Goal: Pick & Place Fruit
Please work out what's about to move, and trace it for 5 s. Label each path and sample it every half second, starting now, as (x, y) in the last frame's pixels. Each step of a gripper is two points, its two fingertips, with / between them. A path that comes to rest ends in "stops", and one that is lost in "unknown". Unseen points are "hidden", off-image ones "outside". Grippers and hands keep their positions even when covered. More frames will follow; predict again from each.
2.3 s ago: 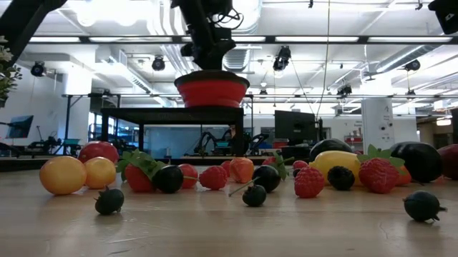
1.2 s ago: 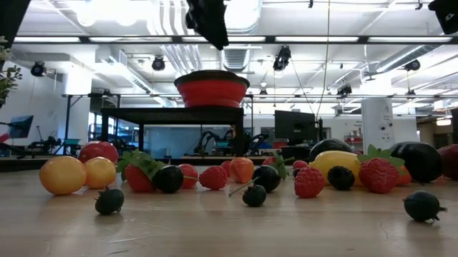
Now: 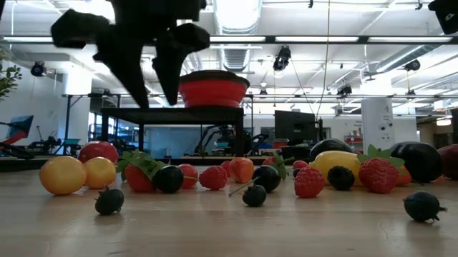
small red strawberry: (131, 169) (131, 169) (131, 169) (131, 169) (131, 169) (131, 169) (161, 146) (216, 88) hidden hidden hidden
robot's left gripper: (175, 95)/(150, 100) (174, 116)/(145, 123) (160, 134)/(131, 140) (152, 148)/(124, 155) (145, 157)/(125, 162) (138, 159)/(136, 159) (165, 139)/(163, 139) (233, 59)/(233, 59) (247, 15)/(247, 15) (228, 40)/(228, 40) (214, 66)/(214, 66)

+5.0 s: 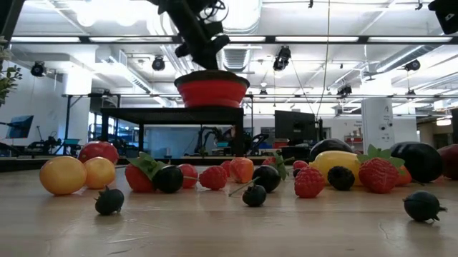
robot's left gripper: (214, 66)/(214, 66) (214, 75)/(215, 75) (212, 75)/(219, 75) (214, 59)/(220, 59) (231, 28)/(235, 25) (227, 29)/(220, 27) (203, 37)/(189, 34) (187, 33)/(168, 21) (170, 56)/(146, 45) (137, 90)/(110, 81) (135, 92)/(109, 83)

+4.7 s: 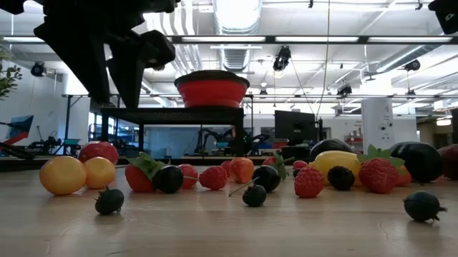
large yellow-orange fruit: (63, 176) (63, 176) (63, 176) (63, 176) (63, 176) (63, 176) (63, 176) (63, 176) (63, 176) (57, 176) (99, 141)
robot's left gripper: (135, 92)/(107, 83) (136, 93)/(110, 82) (135, 93)/(95, 78) (119, 86)/(65, 69) (126, 78)/(65, 62) (127, 99)/(63, 91) (108, 127)/(36, 125) (99, 146)/(20, 149) (95, 166)/(13, 177) (89, 171)/(25, 180) (87, 169)/(36, 175)

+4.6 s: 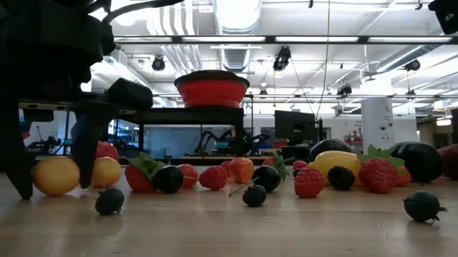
large yellow-orange fruit: (56, 176) (109, 133) (171, 84) (242, 29) (231, 40) hidden hidden hidden hidden hidden hidden
robot's left gripper: (87, 171)/(28, 180) (94, 157)/(44, 161) (213, 61)/(203, 64) (247, 8)/(254, 9) (218, 46)/(225, 45) (207, 72)/(214, 71) (204, 78)/(213, 78) (215, 46)/(222, 45) (223, 12)/(222, 7) (215, 8)/(199, 6) (176, 37)/(148, 31)

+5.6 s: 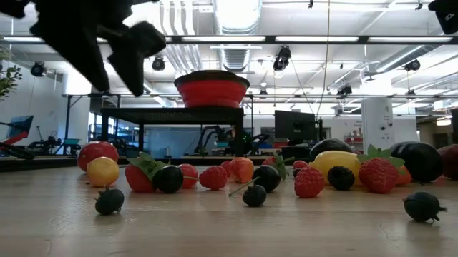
small yellow-orange fruit: (102, 172) (102, 172) (102, 172) (102, 172) (102, 172) (102, 172) (102, 172) (139, 126) (213, 11) (203, 44) hidden
robot's left gripper: (141, 83)/(108, 73) (131, 123)/(91, 119) (126, 151)/(83, 154) (128, 161)/(83, 170) (138, 173)/(94, 185) (123, 183)/(86, 192) (123, 185)/(92, 194) (179, 110)/(171, 111) outside (201, 39)/(208, 36) (204, 71)/(210, 70)

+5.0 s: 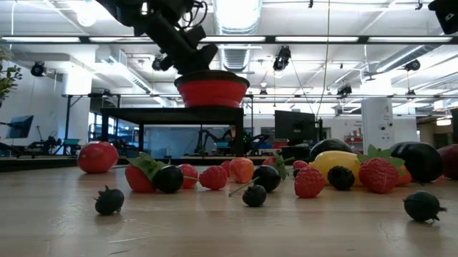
large leafy strawberry: (142, 175) (142, 175) (142, 175) (142, 175) (142, 175) (142, 175) (142, 175) (143, 175) (148, 165) (176, 102) (225, 4)
dark cherry with stem: (168, 179) (168, 179) (168, 179) (168, 179) (168, 179) (168, 179) (167, 179) (166, 179) (168, 168) (163, 149) hidden
robot's left gripper: (204, 71)/(210, 70) (200, 67)/(210, 66) (214, 43)/(223, 41) (221, 16)/(219, 9) (205, 17)/(184, 13) (191, 106)/(148, 117) (183, 135)/(148, 147) (179, 153)/(159, 161) (160, 162)/(155, 164) (192, 92)/(192, 92) outside

